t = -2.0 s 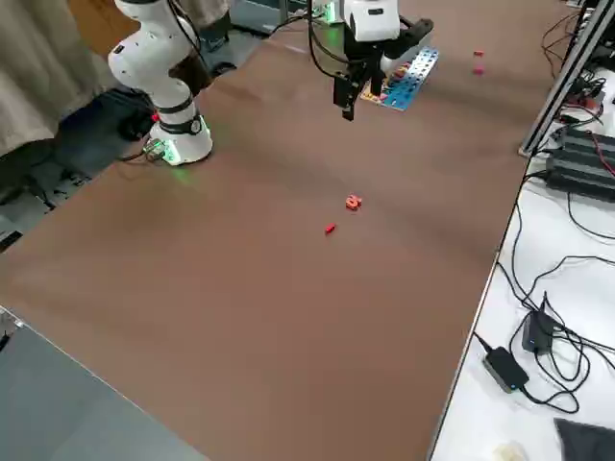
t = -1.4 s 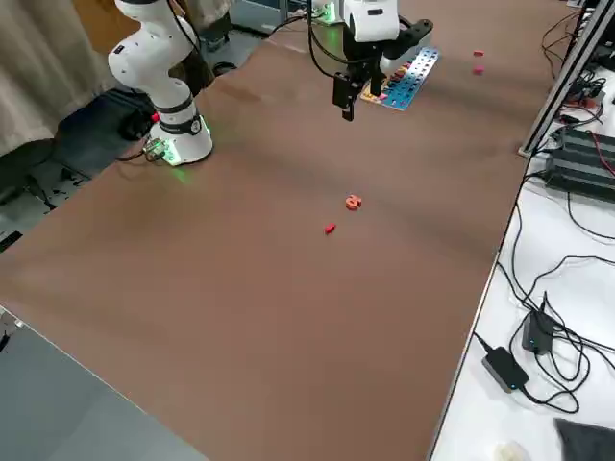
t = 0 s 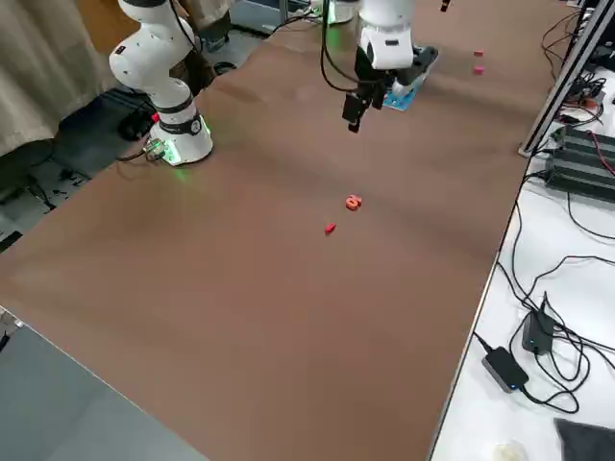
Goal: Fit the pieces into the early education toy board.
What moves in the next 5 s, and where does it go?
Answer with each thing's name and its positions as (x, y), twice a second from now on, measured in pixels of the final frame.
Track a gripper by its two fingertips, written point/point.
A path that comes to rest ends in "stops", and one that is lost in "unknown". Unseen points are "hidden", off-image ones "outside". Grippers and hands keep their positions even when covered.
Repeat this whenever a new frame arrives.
blue toy puzzle board: (401, 75) (401, 75) (401, 75) (401, 75) (401, 75) (400, 77) (397, 83) (391, 92) (386, 101) (382, 108) (381, 110)
left gripper: (351, 130)/(356, 132) (350, 155)/(355, 158) (349, 181)/(355, 183) (348, 206)/(355, 209) (348, 202)/(354, 205) (348, 200)/(354, 203) (347, 202)/(354, 206) (345, 204)/(351, 208) stops
right gripper: (441, 11)/(445, 12) (435, 23)/(438, 24) (428, 35)/(432, 36) (422, 47)/(426, 48) (422, 47)/(426, 48) (421, 49)/(425, 50) (418, 54)/(421, 55) (414, 62)/(418, 63) (410, 70)/(414, 71) (406, 76)/(410, 77) (402, 79)/(405, 80)

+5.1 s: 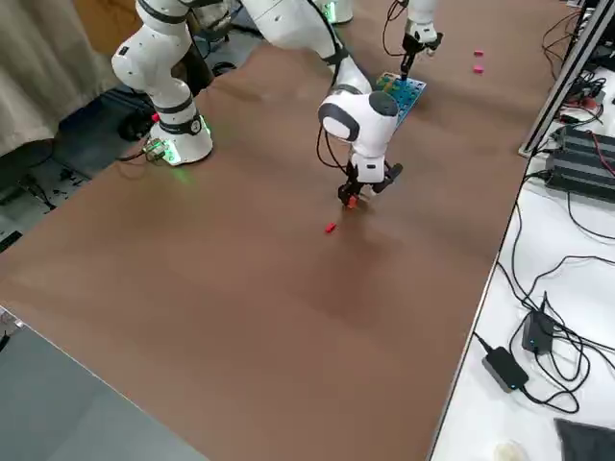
blue toy puzzle board: (381, 110) (379, 113) (377, 116) (374, 120) (370, 126) (367, 131) stops
right gripper: (401, 80)/(405, 81) (398, 83)/(402, 83) (396, 85)/(400, 86) (394, 89)/(398, 90) (392, 94)/(396, 95) (390, 98)/(393, 99) (388, 99)/(392, 100) (393, 94)/(397, 95) (422, 62)/(426, 63) (455, 42)/(460, 43) (477, 33)/(481, 34)

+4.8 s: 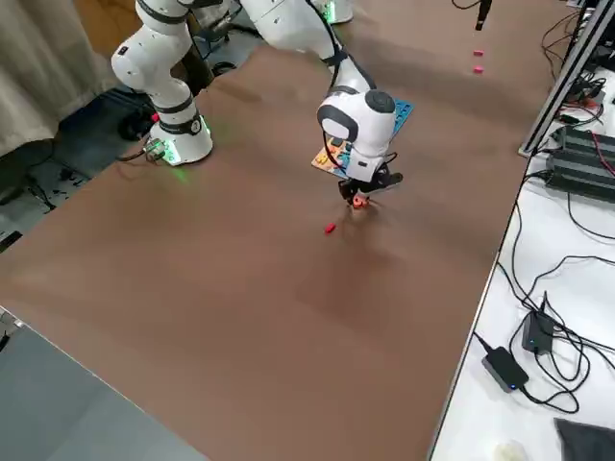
orange number 3 piece: (359, 202) (359, 201) (359, 200) (358, 200) (361, 172) (364, 145) (362, 137) (356, 142) (351, 148) (349, 150) (348, 152)
pink block piece: (478, 70) (478, 70) (478, 70) (478, 70) (478, 70) (478, 70) (478, 70) (478, 70) (478, 70) (456, 69) (428, 68)
left gripper: (347, 200)/(352, 205) (348, 199)/(352, 204) (348, 198)/(353, 203) (349, 197)/(354, 202) (352, 170)/(357, 175) (356, 144)/(360, 148) (354, 137)/(358, 141) (349, 143)/(353, 147) (343, 149)/(347, 152) (341, 151)/(345, 155) (340, 153)/(344, 158)
right gripper: (476, 30)/(480, 31) (478, 37)/(483, 38) (480, 44)/(485, 45) (482, 51)/(487, 52) (480, 60)/(484, 61) (477, 68)/(482, 69) (476, 72)/(480, 73) (476, 71)/(480, 72) (476, 71)/(480, 72) (453, 70)/(457, 71) (425, 69)/(430, 70)

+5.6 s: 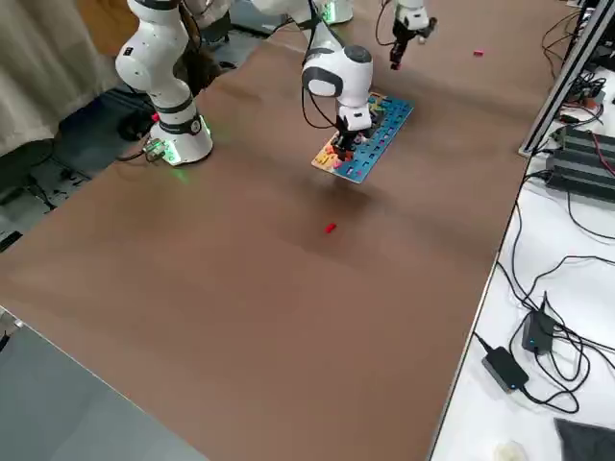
pink block piece: (395, 67) (388, 76) (382, 85) (375, 94) stops
left gripper: (339, 156)/(343, 160) (338, 156)/(342, 160) (337, 156)/(341, 160) (335, 156)/(339, 160) (335, 156)/(339, 160) (335, 156)/(338, 160) (334, 154)/(338, 159) (332, 156)/(336, 161) (327, 183)/(332, 187) (322, 209)/(328, 213) (320, 223)/(326, 227)
right gripper: (392, 68)/(397, 69) (385, 77)/(390, 78) (379, 85)/(383, 86) (372, 94)/(377, 95) (372, 94)/(376, 95) (371, 95)/(376, 96) (370, 95)/(375, 96) (368, 94)/(373, 95) (368, 94)/(373, 95) (368, 93)/(373, 94) (385, 82)/(390, 83)

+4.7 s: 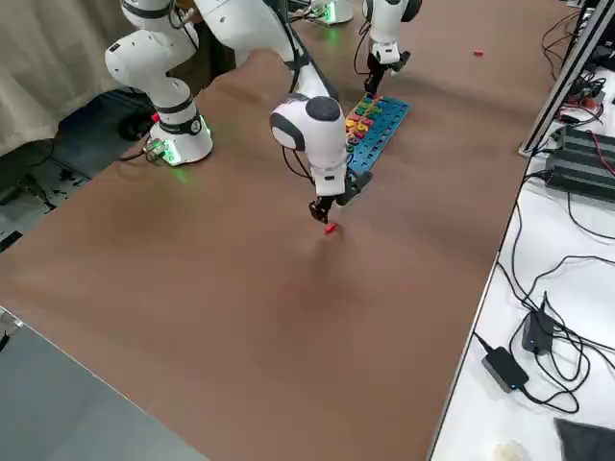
left gripper: (320, 220)/(327, 224) (319, 225)/(326, 230) (319, 230)/(326, 235) (318, 234)/(326, 240) (318, 234)/(326, 239) stops
right gripper: (368, 93)/(373, 94) (397, 75)/(401, 76) (425, 56)/(430, 57) (455, 35)/(460, 36) (491, 6)/(496, 7) (499, 10)/(503, 11) (496, 21)/(500, 22) (486, 38)/(490, 39) (477, 51)/(481, 52) stops

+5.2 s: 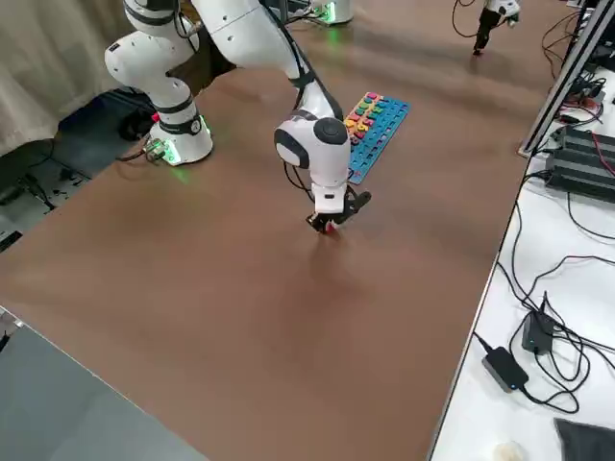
red bar piece: (329, 228) (329, 228) (329, 228) (329, 228) (330, 228) (330, 228) (330, 226) (334, 215) (337, 200) (341, 185) (344, 173)
thin pink bar piece: (478, 53) (478, 53) (477, 52) (476, 48) (462, 48) (440, 52) (420, 57) (404, 61) (397, 73) (391, 86) (387, 97)
left gripper: (318, 230)/(325, 234) (319, 230)/(326, 234) (320, 230)/(327, 234) (320, 230)/(327, 234) (320, 230)/(327, 234) (321, 230)/(327, 234) (322, 227)/(328, 232) (325, 216)/(331, 220) (329, 201)/(335, 206) (334, 186)/(339, 191) (337, 174)/(342, 179)
right gripper: (474, 54)/(479, 55) (474, 54)/(479, 55) (474, 54)/(478, 55) (473, 49)/(477, 50) (458, 49)/(463, 50) (436, 53)/(441, 54) (415, 57)/(420, 58) (399, 61)/(404, 62) (392, 73)/(397, 74) (387, 86)/(392, 87) (383, 97)/(388, 98)

